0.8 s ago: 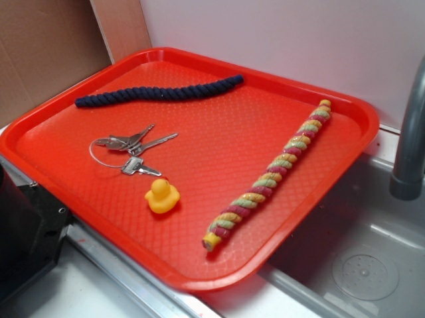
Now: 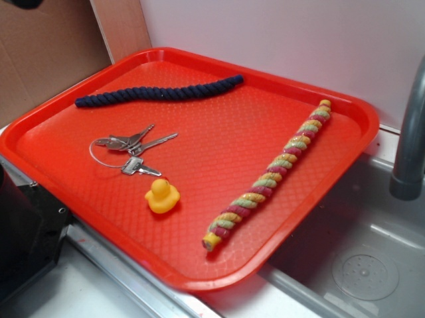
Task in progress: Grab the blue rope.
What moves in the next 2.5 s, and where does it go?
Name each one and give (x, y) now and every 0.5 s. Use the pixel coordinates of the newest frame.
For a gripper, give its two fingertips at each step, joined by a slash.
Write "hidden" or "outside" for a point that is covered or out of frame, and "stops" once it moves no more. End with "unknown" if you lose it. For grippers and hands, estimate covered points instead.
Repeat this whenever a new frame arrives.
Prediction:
robot's right gripper: outside/(35, 1) (67, 3)/(85, 22) (138, 45)/(142, 69) (171, 88)/(164, 113) (170, 93)/(166, 109) (155, 95)/(155, 106)

